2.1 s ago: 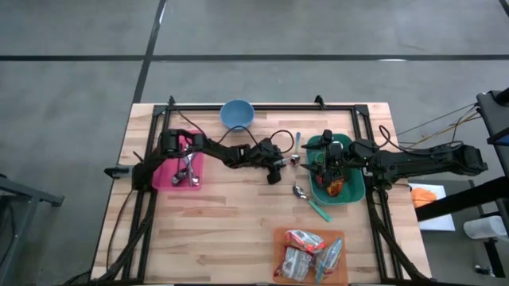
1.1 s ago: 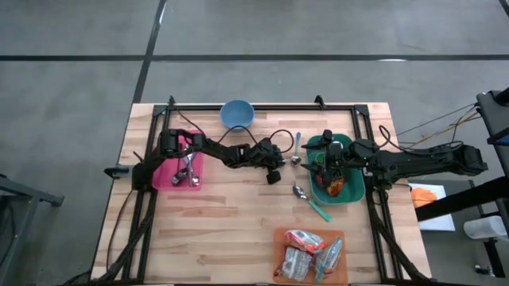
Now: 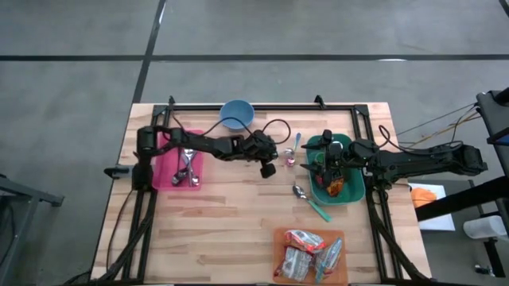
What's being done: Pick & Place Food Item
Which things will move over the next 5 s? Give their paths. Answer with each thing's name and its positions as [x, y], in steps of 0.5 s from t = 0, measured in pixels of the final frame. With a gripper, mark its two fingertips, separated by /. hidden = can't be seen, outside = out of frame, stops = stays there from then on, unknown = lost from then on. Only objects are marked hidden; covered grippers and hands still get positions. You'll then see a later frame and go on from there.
silver metal spoon: [276, 154] [246, 146] [209, 148] [188, 156] stops
robot's left gripper: [276, 154]/[277, 155] [256, 145]/[257, 147] [211, 143]/[213, 144] [188, 155]/[189, 155] [186, 154]/[187, 154] [183, 155]/[192, 155] [185, 153]/[196, 154] [195, 143]/[206, 146] [217, 137]/[226, 144] [223, 139]/[231, 146] [252, 149]/[258, 159]

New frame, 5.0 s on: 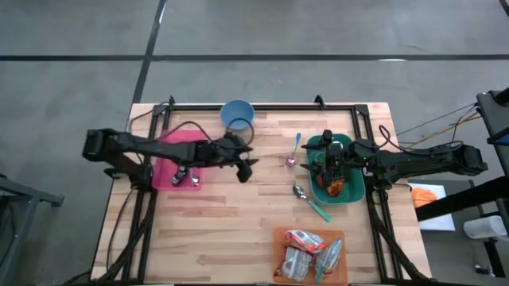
robot's left gripper: [252, 149]/[258, 159] [267, 155]/[271, 166] [246, 138]/[250, 150] [220, 139]/[223, 151] [217, 139]/[220, 150] [216, 141]/[219, 152] stops
robot's right gripper: [300, 164]/[300, 148] [300, 164]/[300, 148] [300, 164]/[300, 148] [300, 164]/[300, 148] [300, 164]/[300, 147] [300, 164]/[301, 147] [301, 161]/[301, 147] [295, 147]/[301, 134] [287, 142]/[298, 136] [276, 149]/[291, 147] [282, 149]/[297, 151]

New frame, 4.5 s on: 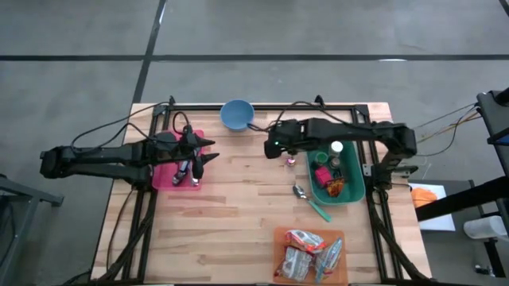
green bin with groceries: [336, 169] [336, 169] [336, 169] [336, 169] [336, 169] [320, 172] [320, 172] [320, 172] [323, 173] [329, 174] [339, 175]
robot's right gripper: [276, 149]/[291, 147] [282, 149]/[297, 151] [282, 152]/[297, 154] [281, 150]/[296, 148] [284, 155]/[298, 150] [284, 157]/[296, 150] [276, 152]/[287, 145] [258, 161]/[271, 157] [259, 174]/[273, 171] [272, 179]/[286, 177] [277, 175]/[291, 173]

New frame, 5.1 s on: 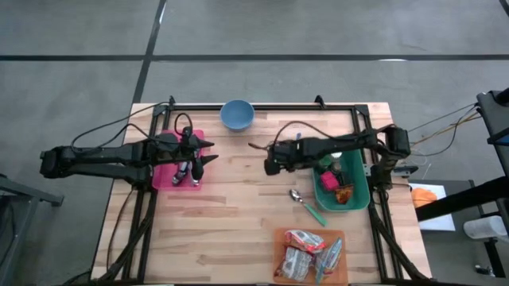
blue-handled spoon: [294, 150] [294, 150] [294, 150] [293, 149] [288, 147] [285, 148] [270, 157] [250, 166] [233, 172] [223, 174] [224, 175]
robot's right gripper: [275, 170]/[289, 168] [280, 155]/[295, 154] [280, 157]/[294, 156] [280, 155]/[294, 153] [282, 154]/[289, 153] [285, 154]/[285, 154] [273, 161]/[274, 161] [248, 167]/[248, 167] [227, 176]/[227, 175] [221, 175]/[222, 175] [223, 178]/[224, 178]

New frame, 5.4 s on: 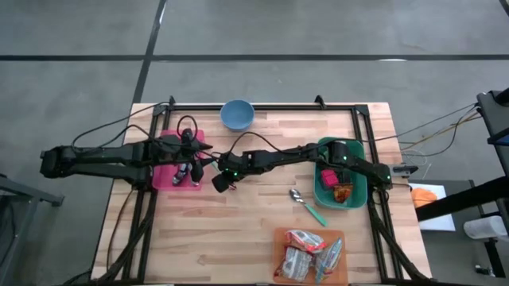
robot's left gripper: [213, 147]/[216, 158] [213, 147]/[216, 158] [213, 147]/[216, 158] [212, 147]/[216, 158] [212, 148]/[215, 159] [211, 148]/[215, 159] [211, 149]/[214, 160] [211, 149]/[214, 160] [210, 149]/[214, 160] [209, 154]/[213, 165] [216, 161]/[218, 172]
robot's right gripper: [223, 178]/[224, 178] [221, 179]/[225, 177] [227, 179]/[232, 175] [236, 175]/[241, 170] [258, 171]/[261, 164] [283, 163]/[284, 156] [290, 161]/[291, 153] [287, 163]/[288, 156] stops

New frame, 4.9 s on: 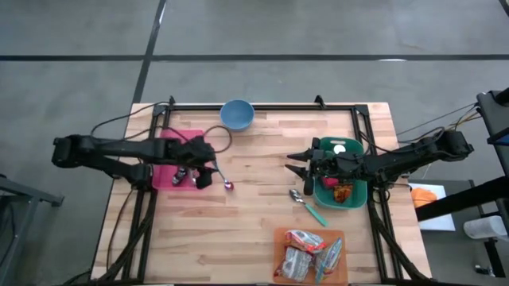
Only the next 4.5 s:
blue-handled spoon: [222, 176] [222, 176] [222, 176] [222, 176] [222, 176] [223, 175] [225, 174] [226, 173] [222, 170] [203, 159]
robot's left gripper: [215, 158]/[218, 170] [222, 164]/[220, 176] [227, 171]/[222, 181] [227, 172]/[224, 180] [225, 177]/[224, 179] [226, 176]/[226, 177] [232, 175]/[232, 175] [233, 174]/[233, 175] [230, 171]/[230, 171] [214, 153]/[214, 154]

